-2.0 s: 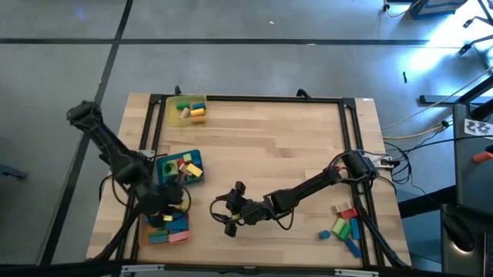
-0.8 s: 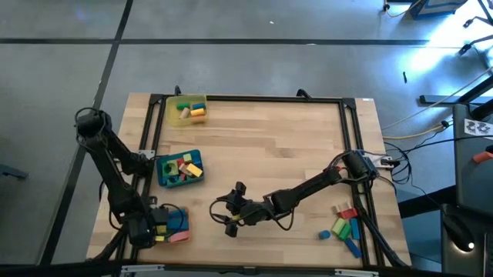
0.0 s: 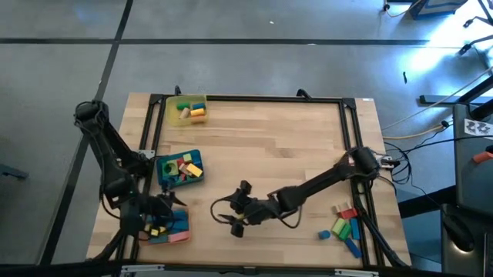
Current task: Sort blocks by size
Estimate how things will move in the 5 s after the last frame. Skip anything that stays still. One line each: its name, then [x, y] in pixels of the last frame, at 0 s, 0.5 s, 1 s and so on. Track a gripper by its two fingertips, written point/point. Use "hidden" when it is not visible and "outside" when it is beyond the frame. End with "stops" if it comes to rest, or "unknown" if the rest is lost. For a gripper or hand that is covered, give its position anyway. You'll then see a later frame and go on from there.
blue cylinder block: [324, 235] [324, 235] hidden hidden hidden hidden hidden hidden [250, 217] [234, 210] [230, 207]
robot's left gripper: [187, 206]/[183, 218] [204, 213]/[199, 224] [206, 206]/[202, 218] [206, 206]/[202, 217] [206, 206]/[202, 217] [206, 206]/[202, 217] [206, 206]/[202, 217] [206, 206]/[202, 217] [212, 199]/[209, 211] [224, 206]/[220, 218] [231, 199]/[228, 211]
robot's right gripper: [218, 215]/[222, 200] [265, 212]/[271, 198] [312, 224]/[325, 217] [320, 233]/[334, 227] [318, 237]/[332, 231] [319, 239]/[331, 233] [318, 238]/[324, 235] [281, 231]/[286, 226] [243, 219]/[246, 212] [228, 216]/[230, 209] [223, 207]/[225, 200]

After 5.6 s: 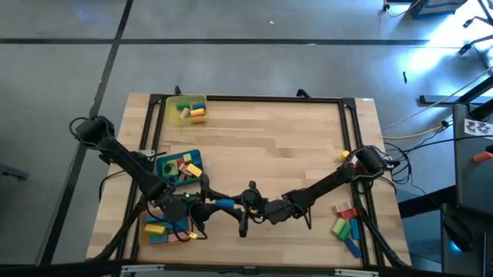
blue cylinder block: [225, 204] [218, 182] [212, 159] [205, 137] hidden hidden hidden [193, 107] stops
robot's left gripper: [230, 197]/[229, 203] [228, 197]/[228, 204] [214, 170]/[215, 177] [205, 135]/[207, 140] [195, 117]/[199, 121] [189, 113]/[194, 118] [192, 114]/[198, 121] [204, 145]/[206, 155] [210, 180]/[207, 191] [207, 190]/[205, 200] [208, 191]/[206, 201]
robot's right gripper: [221, 206]/[223, 199] [221, 213]/[224, 199] [229, 219]/[233, 203] [230, 214]/[234, 199] [231, 214]/[235, 199] [231, 214]/[235, 199] [231, 214]/[235, 199] [232, 214]/[236, 199] [239, 213]/[243, 198] [278, 221]/[286, 209] [314, 235]/[329, 234]

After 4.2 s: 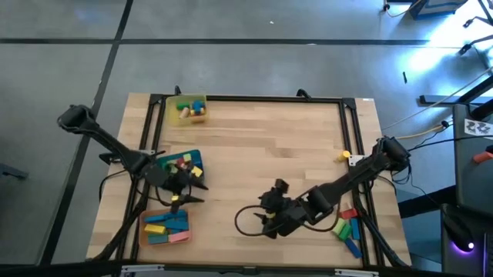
light green cylinder block: [338, 226] hidden hidden hidden hidden hidden hidden hidden hidden [275, 205] [242, 189]
robot's right gripper: [254, 213]/[258, 198] [293, 227]/[305, 220] [319, 232]/[334, 232] [327, 231]/[341, 232] [329, 228]/[344, 229] [326, 227]/[340, 228] [327, 222]/[341, 223] [327, 223]/[334, 224] [298, 221]/[303, 220] [271, 207]/[275, 203] [240, 193]/[243, 187]

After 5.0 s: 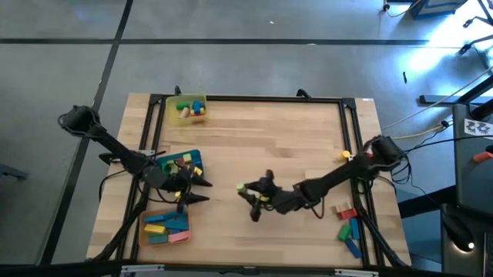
light green cylinder block: [242, 189] [230, 189] [223, 189] [223, 189] [223, 189] hidden hidden hidden hidden hidden hidden
robot's left gripper: [212, 188]/[210, 200] [218, 183]/[215, 197] [230, 186]/[228, 201] [231, 188]/[230, 199] [231, 189]/[231, 196] [231, 188]/[231, 195] [219, 176]/[219, 183] [202, 134]/[205, 139] [190, 113]/[195, 116] [186, 110]/[191, 112] [185, 110]/[190, 113]
robot's right gripper: [240, 193]/[243, 187] [224, 191]/[225, 184] [221, 195]/[222, 188] [221, 196]/[222, 189] [221, 196]/[222, 188] [220, 198]/[222, 186] [224, 208]/[225, 190] stops

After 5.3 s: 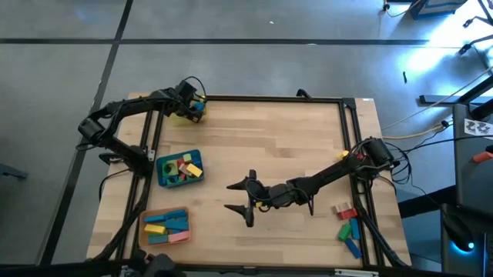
robot's left gripper: [184, 109]/[192, 114] [194, 109]/[201, 116] [210, 152]/[212, 163] [212, 184]/[207, 196] stops
robot's right gripper: [224, 205]/[227, 188] [224, 205]/[227, 188] [224, 204]/[227, 187] [242, 213]/[245, 196] [286, 235]/[296, 226] [324, 241]/[342, 241] [333, 236]/[351, 236] [332, 235]/[348, 236] [326, 232]/[342, 232] [324, 229]/[335, 230] [321, 226]/[329, 226]

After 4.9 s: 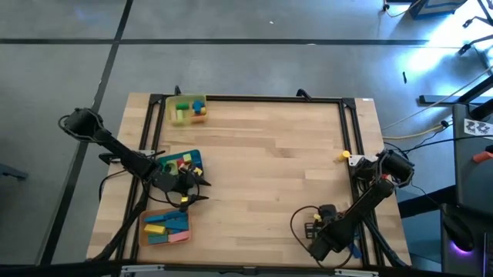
dark green cylinder block: hidden hidden [287, 214] [250, 205] [233, 200] [232, 200] [230, 199] [229, 199] hidden hidden hidden
robot's left gripper: [211, 187]/[209, 198] [211, 187]/[210, 198] [212, 189]/[210, 201] [213, 190]/[210, 203] [222, 194]/[218, 209] [236, 200]/[233, 216] [239, 200]/[238, 207] [234, 193]/[233, 200] [216, 146]/[218, 152] [198, 112]/[202, 115] [192, 105]/[197, 108]
robot's right gripper: [323, 227]/[331, 227] [303, 224]/[309, 223] [285, 218]/[291, 215] [250, 212]/[254, 206] [231, 205]/[234, 199] [231, 207]/[233, 199] [230, 208]/[232, 200] [229, 211]/[233, 197] stops

